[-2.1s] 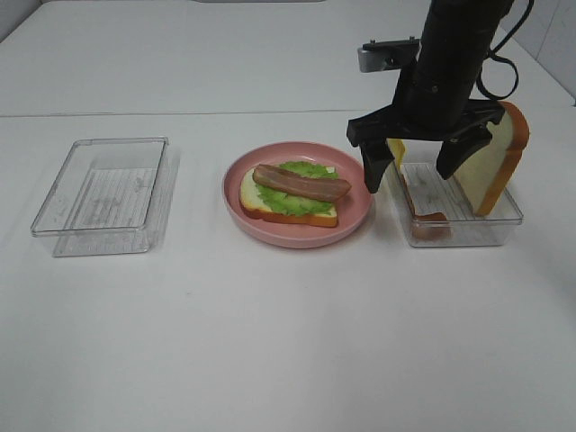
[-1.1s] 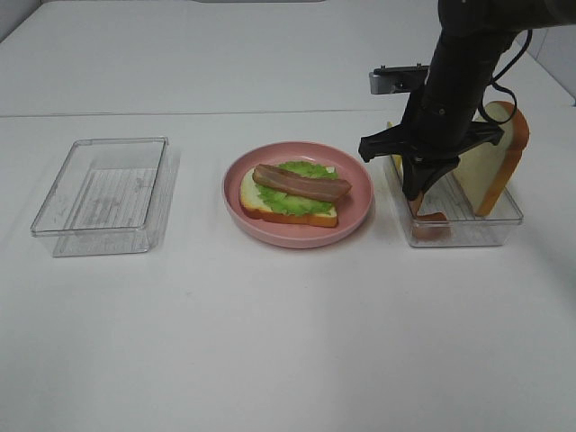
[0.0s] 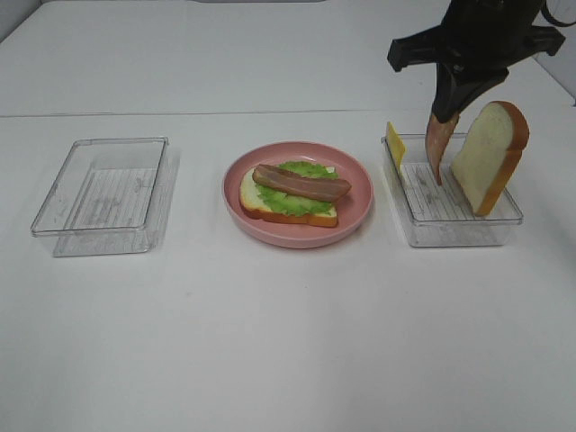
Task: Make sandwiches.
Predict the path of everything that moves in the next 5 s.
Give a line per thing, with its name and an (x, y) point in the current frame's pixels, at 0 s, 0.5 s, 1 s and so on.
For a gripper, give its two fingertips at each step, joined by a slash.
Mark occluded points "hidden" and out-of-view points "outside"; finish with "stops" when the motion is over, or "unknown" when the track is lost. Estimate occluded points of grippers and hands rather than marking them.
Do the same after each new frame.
bacon strip: (440, 141) (315, 119) (260, 153) (259, 167) (277, 174) (286, 178) stops
black robot gripper: (440, 121)/(446, 120) (324, 99)/(330, 97) (261, 137)/(267, 135) (268, 153)/(274, 150) (299, 160)/(305, 157) (295, 169)/(326, 153) (298, 134)/(356, 108) (343, 95)/(411, 76) (389, 74)/(462, 65) (370, 137)/(433, 129) (369, 155)/(423, 151)

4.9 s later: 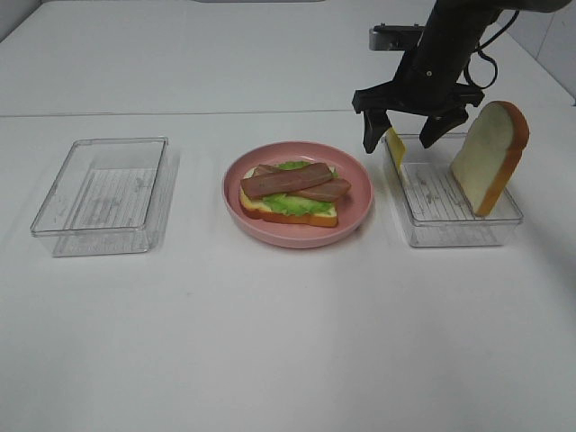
yellow cheese slice: (395, 151) (395, 151) (396, 153) (402, 119) (358, 105) (269, 130) (248, 154) (279, 177) (284, 191) stops
black robot gripper: (369, 152)/(425, 148) (370, 164)/(418, 160) (386, 164)/(404, 161) (402, 127)/(408, 125) (362, 112)/(367, 109) (272, 135)/(278, 132) (256, 157)/(262, 153) (290, 176)/(308, 169) (280, 174)/(342, 158) (323, 131)/(395, 107) (430, 39)/(514, 24)

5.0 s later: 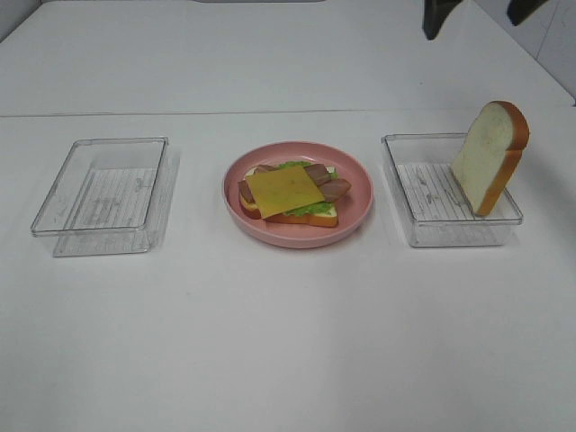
white bread slice: (491, 158) (491, 158) (491, 158) (490, 156) (485, 134) (475, 110) (392, 71) (298, 89) (273, 140) (277, 170) (294, 176)
black robot gripper: (430, 39)/(514, 24) (462, 64)/(539, 66) (485, 92)/(557, 108) (462, 130)/(527, 148) (468, 110)/(516, 119) (468, 88)/(501, 88) (384, 46)/(420, 45) (290, 61)/(325, 61) (267, 113)/(297, 114) (272, 143)/(305, 145) (283, 153)/(338, 154)

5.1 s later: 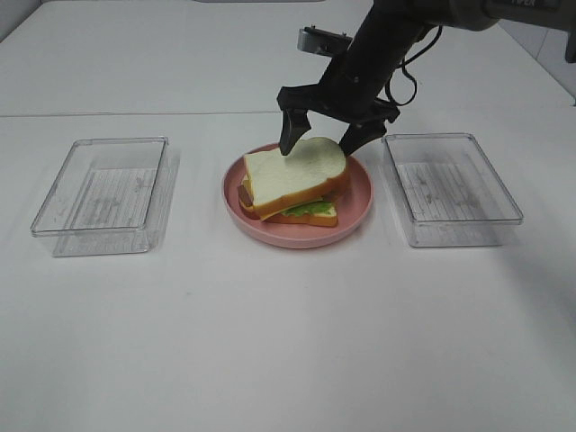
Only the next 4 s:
black robot gripper: (284, 154)/(343, 155) (330, 110)/(395, 100) (387, 65)/(464, 47) (494, 124)/(557, 108) outside outside outside outside outside

